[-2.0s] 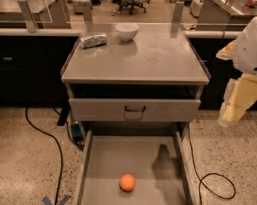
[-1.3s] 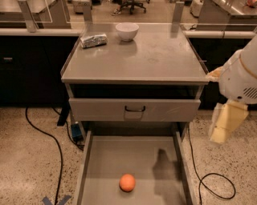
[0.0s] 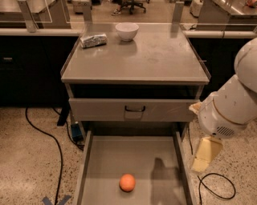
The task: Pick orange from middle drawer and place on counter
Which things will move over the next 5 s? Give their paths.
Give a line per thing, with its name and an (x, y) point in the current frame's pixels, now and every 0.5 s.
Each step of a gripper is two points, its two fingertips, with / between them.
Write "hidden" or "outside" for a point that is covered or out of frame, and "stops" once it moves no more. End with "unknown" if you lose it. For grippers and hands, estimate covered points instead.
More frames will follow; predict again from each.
robot gripper: (196, 171)/(190, 108) (179, 178)/(176, 115) (166, 190)/(167, 129) (158, 200)/(161, 141) (155, 201)/(157, 143) (146, 200)/(148, 147) (138, 203)/(143, 154) (135, 203)/(140, 161) (132, 203)/(137, 168) (125, 203)/(132, 163) (118, 203)/(126, 160)

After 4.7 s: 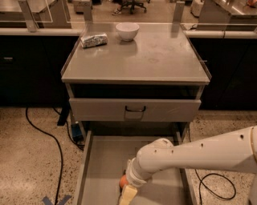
orange: (127, 183) (127, 183) (127, 183) (127, 183) (127, 183) (127, 183) (127, 183) (127, 182) (128, 182) (128, 180) (127, 171)
robot gripper: (122, 203)/(130, 162) (117, 203)/(125, 160) (117, 203)/(125, 162) (118, 202)/(126, 164) (118, 199)/(126, 163) (121, 201)/(129, 166) (122, 198)/(128, 171) (124, 193)/(127, 177) (124, 192)/(127, 178) (124, 191)/(128, 177) (123, 181)/(127, 166)

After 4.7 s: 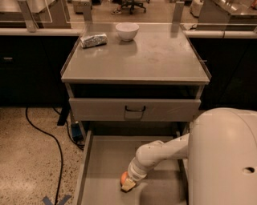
orange: (128, 179) (127, 166) (127, 150) (127, 140) (129, 133) (135, 112) (139, 96) (140, 83) (141, 70) (142, 57) (141, 54)
robot gripper: (125, 190)/(128, 175) (122, 176)/(127, 161) (122, 160)/(126, 143) (123, 150)/(127, 134) (124, 143)/(128, 126) (130, 122)/(134, 106) (133, 107)/(137, 90) (135, 94)/(139, 77) (136, 81)/(140, 63) (137, 67)/(141, 50) (136, 64)/(140, 47)

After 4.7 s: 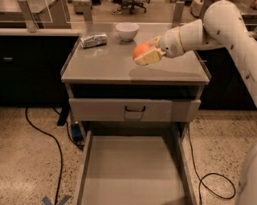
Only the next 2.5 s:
robot gripper: (137, 63)/(141, 46) (136, 64)/(140, 48) (135, 65)/(139, 50) stops

